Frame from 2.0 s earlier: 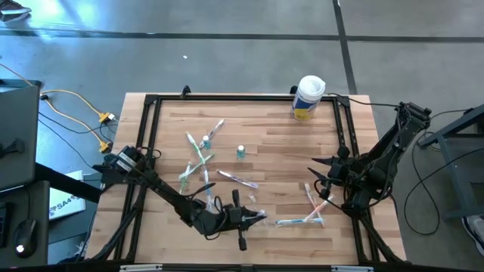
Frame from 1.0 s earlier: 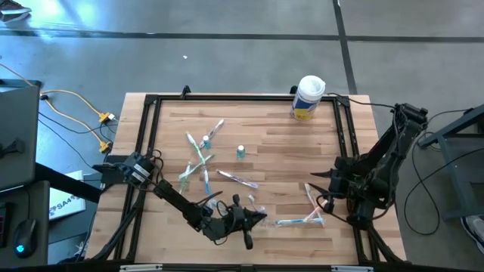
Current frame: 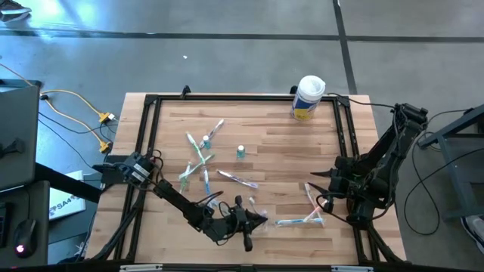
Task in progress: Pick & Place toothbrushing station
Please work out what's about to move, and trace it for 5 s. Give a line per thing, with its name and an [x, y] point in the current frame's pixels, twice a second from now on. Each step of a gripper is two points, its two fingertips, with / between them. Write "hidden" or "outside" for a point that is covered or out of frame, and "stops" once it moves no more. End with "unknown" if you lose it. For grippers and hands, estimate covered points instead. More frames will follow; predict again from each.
robot's left gripper: [267, 218]/[267, 219] [266, 215]/[268, 223] [266, 214]/[268, 223] [268, 217]/[270, 226] [253, 219]/[257, 228] [238, 205]/[242, 214] [233, 200]/[237, 209] [234, 200]/[238, 209] [234, 201]/[238, 211] [236, 205]/[239, 215] [236, 205]/[239, 215]
robot's right gripper: [308, 182]/[310, 174] [308, 182]/[310, 174] [308, 183]/[310, 175] [316, 198]/[316, 189] [327, 201]/[327, 194] [326, 189]/[329, 182] [330, 205]/[331, 198] [328, 209]/[328, 201] [325, 205]/[324, 198] stops

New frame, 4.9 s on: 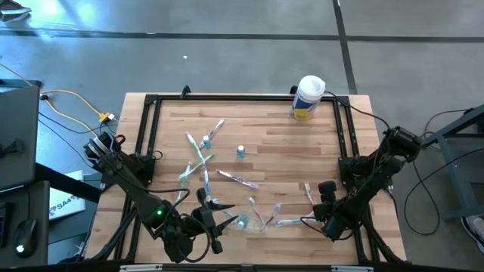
pink wrapped toothbrush: [318, 209] [317, 207] [319, 204] [316, 209] [309, 214] [301, 220] [293, 223] [284, 217] [278, 217] [276, 218] [274, 218]
robot's left gripper: [236, 205]/[239, 215] [236, 205]/[239, 215] [236, 206]/[239, 216] [237, 210]/[240, 220] [262, 209]/[264, 219] [279, 204]/[279, 226] [287, 207]/[285, 230] [287, 206]/[286, 228] [287, 204]/[286, 225] [286, 213]/[286, 215] [286, 211]/[286, 212]
robot's right gripper: [324, 207]/[322, 200] [325, 205]/[325, 203] [330, 198]/[330, 196] [323, 206]/[323, 204] [309, 211]/[309, 209] [301, 226]/[301, 223] [293, 215]/[293, 213] [284, 211]/[285, 208] [280, 212]/[280, 209] [280, 213]/[280, 210] [282, 222]/[281, 208]

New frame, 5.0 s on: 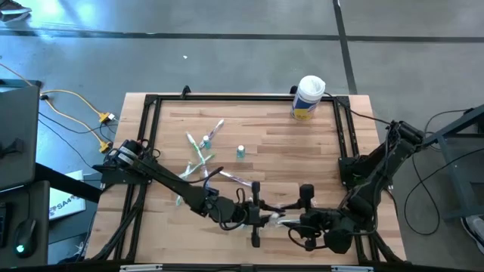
pink wrapped toothbrush: [274, 218] [263, 225] [246, 235] [230, 236] [225, 225] [224, 218] [222, 210] [226, 209] [228, 212] stops
robot's left gripper: [286, 211]/[286, 212] [279, 212]/[279, 214] [256, 232]/[257, 233] [240, 230]/[241, 231] [230, 217]/[231, 218] [225, 210]/[226, 211] [229, 205]/[229, 206] [231, 206]/[232, 207] [232, 208]/[233, 210] stops
robot's right gripper: [282, 222]/[281, 208] [301, 207]/[303, 190] [306, 202]/[308, 187] stops

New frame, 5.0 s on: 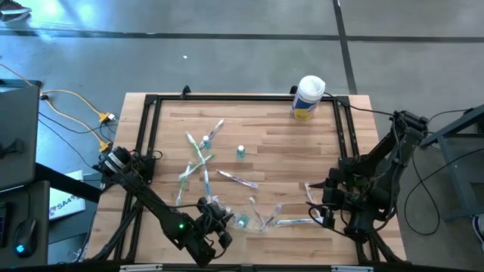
robot's left gripper: [232, 211]/[234, 213] [232, 211]/[234, 213] [233, 212]/[235, 215] [231, 208]/[236, 215] [235, 209]/[240, 216] [243, 212]/[247, 222] [244, 209]/[248, 219] [239, 203]/[243, 213] [223, 193]/[227, 202] [213, 194]/[216, 203] [197, 180]/[200, 188]

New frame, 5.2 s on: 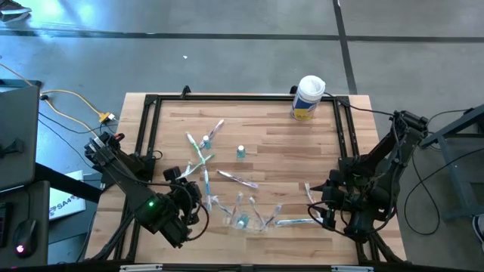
mint green wrapped toothbrush: [197, 166] [197, 166] [197, 166] [197, 166] [197, 166] [196, 167] [196, 167] [195, 168] [188, 172] [181, 175] hidden
green and white wrapped toothbrush: [196, 148] [196, 148] [196, 148] [196, 148] [197, 150] [197, 150] [197, 150] [196, 151] [193, 151] [191, 156] [194, 167]
robot's left gripper: [196, 181]/[199, 190] [189, 189]/[192, 198] [176, 184]/[181, 190] [181, 171]/[186, 177] [183, 170]/[188, 176] [192, 166]/[197, 171] [192, 166]/[197, 171] [190, 168]/[194, 173] [188, 172]/[189, 173] [177, 169]/[178, 170] [185, 181]/[186, 182]
robot's right gripper: [307, 203]/[310, 189] [307, 202]/[310, 188] [308, 203]/[311, 188] [303, 218]/[305, 203] [306, 232]/[306, 217] [301, 227]/[303, 213] [302, 228]/[303, 213] [302, 229]/[303, 214] [303, 231]/[304, 216] stops

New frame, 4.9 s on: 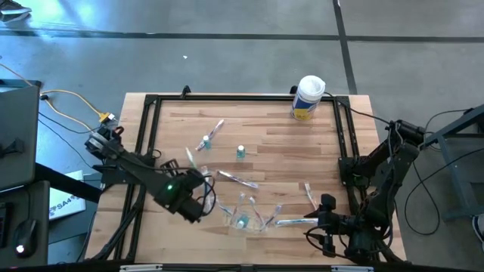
mint green wrapped toothbrush: hidden [184, 191] [174, 246] [206, 259] [248, 264] [259, 252] [261, 248] [262, 246] [266, 243] [265, 246] [266, 248]
robot's left gripper: [186, 180]/[186, 181] [178, 193]/[178, 194] [179, 245]/[179, 246] [220, 256]/[220, 258] outside [262, 259]/[262, 258] [265, 245]/[265, 245] [267, 247]/[266, 246] [270, 241]/[270, 241] [270, 241]/[269, 241] [271, 246]/[269, 246]
robot's right gripper: [303, 232]/[304, 217] [304, 233]/[304, 218] [303, 236]/[304, 221] [307, 261]/[300, 244] outside/[303, 264] [284, 262]/[280, 245] [267, 242]/[265, 226] [265, 238]/[264, 223] [262, 235]/[261, 222] [262, 234]/[262, 233] [263, 235]/[263, 234]

